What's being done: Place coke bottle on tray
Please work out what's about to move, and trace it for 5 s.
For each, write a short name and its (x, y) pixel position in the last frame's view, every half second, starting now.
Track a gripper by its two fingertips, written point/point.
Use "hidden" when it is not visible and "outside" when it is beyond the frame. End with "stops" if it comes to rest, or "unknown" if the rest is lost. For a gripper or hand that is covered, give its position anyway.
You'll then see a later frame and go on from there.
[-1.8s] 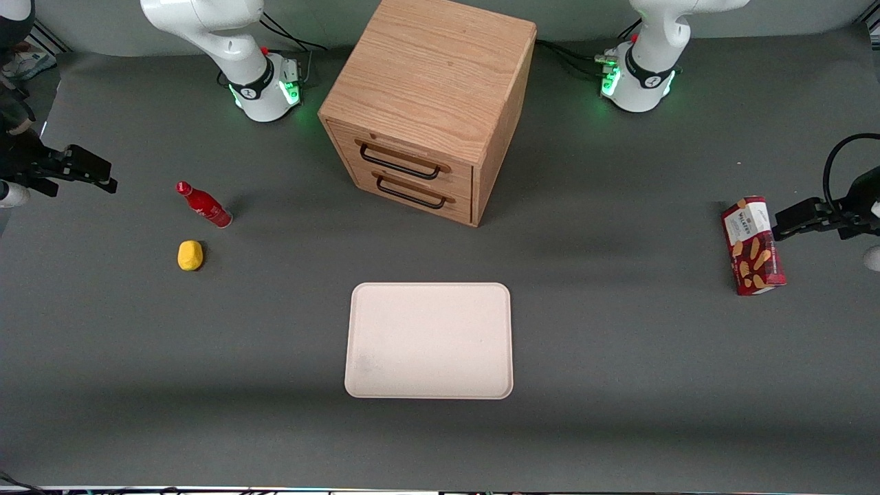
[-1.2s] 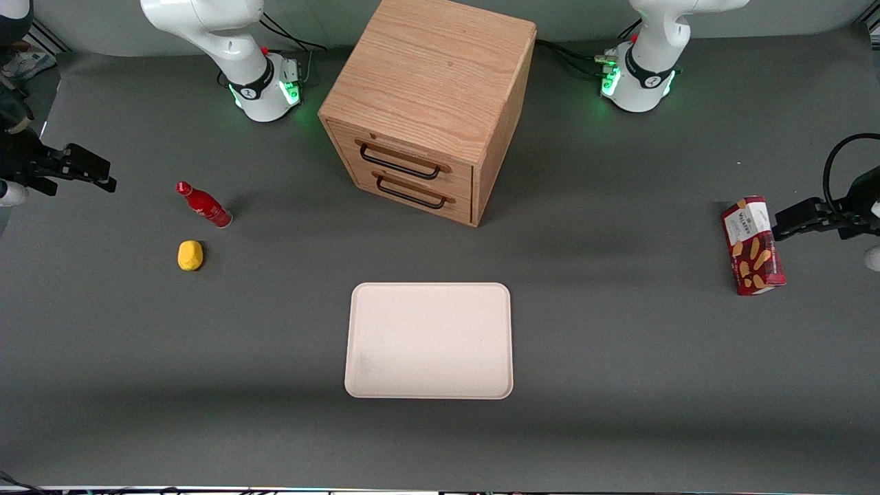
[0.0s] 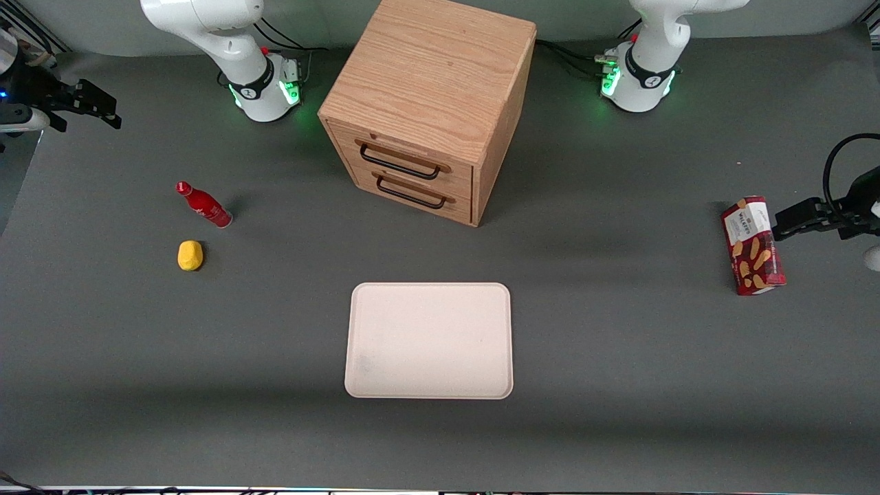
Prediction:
red coke bottle: (205, 205) (205, 205) (205, 205) (205, 205) (205, 205) (205, 205) (205, 205) (201, 206) (169, 200) (111, 168) (104, 175)
gripper: (68, 128)/(118, 125) (78, 139)/(125, 135) (121, 172)/(163, 167) (150, 190)/(188, 186) (166, 198)/(202, 195) (170, 197)/(205, 194) (184, 198)/(196, 197) (182, 197)/(194, 196) (143, 194)/(157, 193) (74, 156)/(91, 155) (30, 127)/(50, 126)

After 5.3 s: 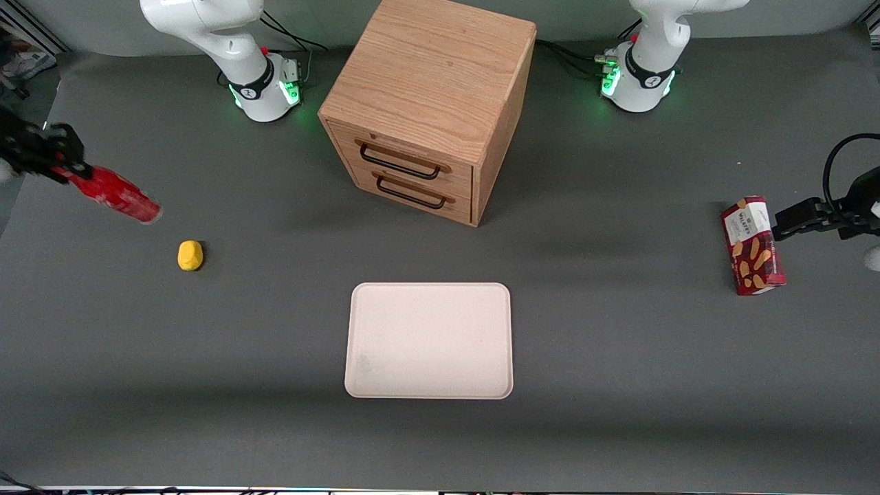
red coke bottle: (114, 193) (221, 237) (303, 267) (350, 295) (361, 320) (363, 329) stops
gripper: (69, 177)/(89, 173) (185, 233)/(205, 230) (297, 252)/(315, 254) (322, 283)/(339, 285) (339, 315)/(354, 318) (348, 324)/(362, 327) (348, 326)/(362, 329) (339, 326)/(368, 332) (326, 317)/(368, 326) (279, 247)/(328, 257) (192, 184)/(248, 193)

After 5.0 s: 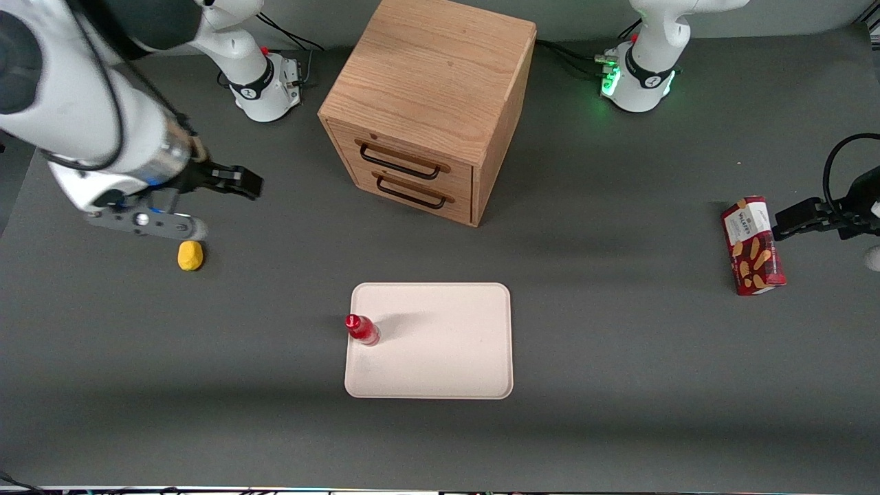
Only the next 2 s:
gripper: (194, 185)/(250, 193) (96, 183)/(152, 181) (84, 189)/(137, 188) (64, 192)/(118, 190) (60, 193)/(114, 192)

